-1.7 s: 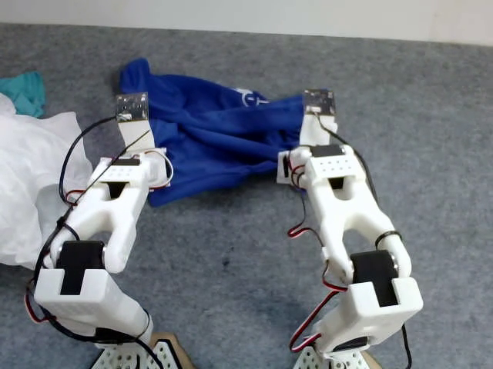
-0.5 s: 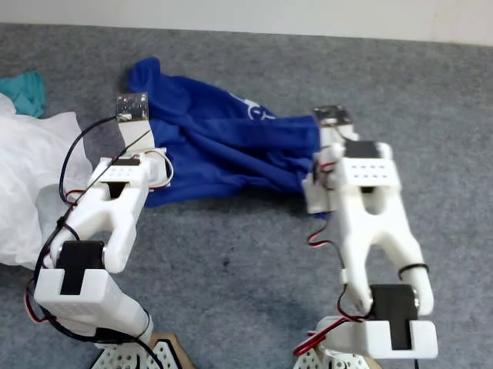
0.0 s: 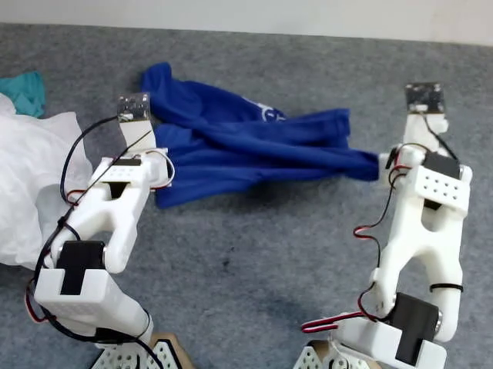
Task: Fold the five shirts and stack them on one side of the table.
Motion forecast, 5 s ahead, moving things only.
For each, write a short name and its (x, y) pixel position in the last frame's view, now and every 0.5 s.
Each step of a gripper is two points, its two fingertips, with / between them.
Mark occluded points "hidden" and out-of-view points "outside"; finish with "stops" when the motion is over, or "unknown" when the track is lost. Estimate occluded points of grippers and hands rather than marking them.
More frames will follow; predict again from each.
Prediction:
left gripper: (149, 175)/(154, 175) (149, 175)/(154, 175) (149, 175)/(154, 175) (150, 175)/(156, 175) (153, 179)/(171, 179) (164, 191)/(195, 191) (166, 186)/(182, 186) (164, 170)/(170, 170) (154, 138)/(159, 137) (143, 106)/(148, 105) (143, 103)/(148, 101)
right gripper: (396, 169)/(391, 168) (402, 173)/(383, 168) (365, 184)/(338, 185) (347, 190)/(335, 192) (349, 188)/(336, 190) (353, 186)/(337, 188) (360, 188)/(345, 189) (362, 189)/(347, 190) (353, 192)/(340, 193) (345, 195)/(333, 196) (338, 196)/(328, 196)

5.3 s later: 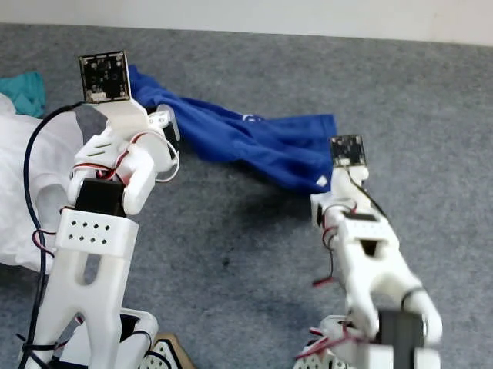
blue T-shirt: (234, 138) (242, 135) (255, 134) (255, 132) (247, 129) (239, 127) (232, 154) (227, 178) (223, 192) stops
left gripper: (143, 103)/(148, 101) (150, 106)/(155, 104) (140, 93)/(145, 91) (125, 80)/(130, 78) (105, 67)/(110, 64) (85, 54)/(91, 51) (103, 114)/(109, 111) (112, 168)/(126, 165) (108, 198)/(162, 193) (108, 242)/(158, 241) (96, 264)/(142, 257)
right gripper: (337, 190)/(331, 190) (357, 178)/(352, 178) (390, 165)/(385, 164) (411, 158)/(405, 156) (423, 155)/(418, 153) (436, 152)/(431, 150) (396, 183)/(390, 181) (372, 215)/(365, 213) (373, 234)/(364, 233) (369, 244)/(357, 242) (361, 245)/(347, 244)

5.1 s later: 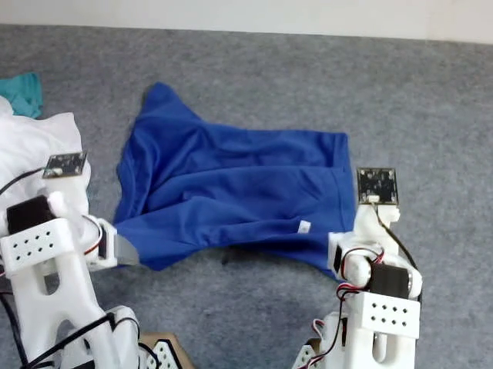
left gripper: (93, 268)/(139, 258) (101, 268)/(142, 258) (107, 259)/(144, 253) (112, 247)/(123, 245) (113, 236)/(118, 235) (113, 224)/(118, 224) (113, 220)/(119, 220) (96, 187)/(101, 185) (99, 182)/(104, 181) (102, 185)/(108, 183) (104, 187)/(109, 185)
right gripper: (359, 244)/(345, 244) (359, 244)/(345, 244) (359, 244)/(345, 244) (359, 244)/(345, 244) (350, 251)/(339, 250) (339, 258)/(331, 258) (335, 260)/(329, 260) (359, 240)/(351, 239) (340, 253)/(330, 253) (337, 249)/(326, 248) (342, 238)/(328, 235)

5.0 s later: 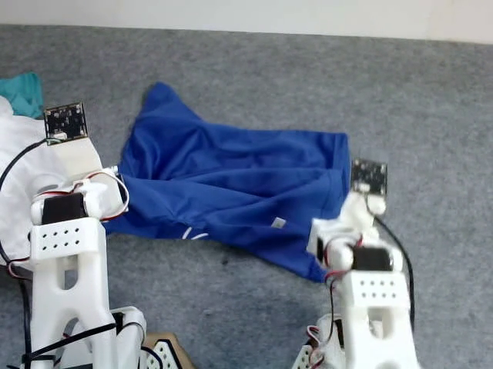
left gripper: (104, 187)/(109, 185) (108, 189)/(114, 188) (112, 191)/(118, 190) (114, 193)/(120, 192) stops
right gripper: (342, 238)/(328, 235) (335, 238)/(321, 235) (329, 238)/(315, 235) (325, 236)/(315, 234) (324, 232)/(318, 231) (326, 227)/(320, 225) (333, 225)/(320, 221) (335, 226)/(320, 222) (333, 228)/(321, 225) (332, 229)/(323, 228) (332, 229)/(325, 228)

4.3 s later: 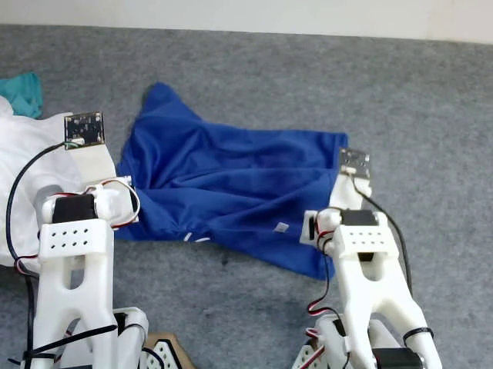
blue T-shirt: (226, 188) (226, 188) (226, 188) (226, 183) (222, 171) (210, 165) (197, 141) (194, 141) (197, 141) (206, 123) (205, 140)
left gripper: (116, 197)/(121, 196) (117, 195)/(123, 194) (119, 193)/(124, 192) (111, 177)/(117, 176) (76, 147)/(81, 145) (36, 135)/(42, 132) (6, 76)/(10, 73) (0, 42)/(2, 39) (11, 20)/(12, 16) (60, 6)/(65, 3) (79, 50)/(85, 47)
right gripper: (331, 229)/(322, 228) (332, 229)/(324, 228) (333, 229)/(327, 228) (340, 223)/(335, 222) (364, 204)/(358, 202) (387, 193)/(381, 191) (399, 154)/(393, 153) (407, 111)/(401, 110) (408, 70)/(402, 69) (387, 46)/(381, 45) (367, 76)/(361, 74)

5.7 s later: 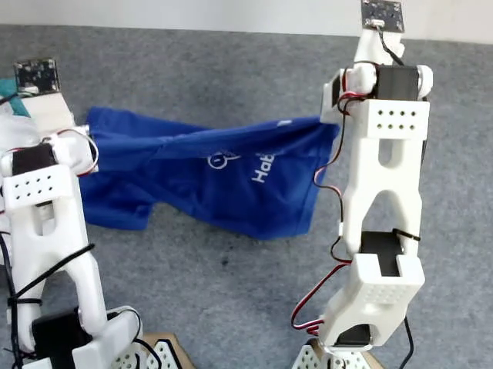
blue T-shirt: (200, 169) (197, 172) (193, 175) (191, 177) (191, 178) (188, 184) stops
left gripper: (74, 148)/(79, 146) (72, 173)/(77, 171) (74, 191)/(79, 190) (73, 198)/(79, 196) (72, 200)/(100, 194) (43, 171)/(95, 164) (82, 144)/(122, 139) (92, 139)/(115, 136) (99, 140)/(108, 138) stops
right gripper: (350, 117)/(344, 116) (338, 138)/(332, 137) (326, 174)/(321, 174) (321, 201)/(316, 201) (323, 206)/(309, 207) (332, 175)/(312, 175) (324, 156)/(302, 156) (304, 164)/(297, 164) (326, 163)/(319, 163) (334, 164)/(320, 163) (302, 169)/(291, 170)

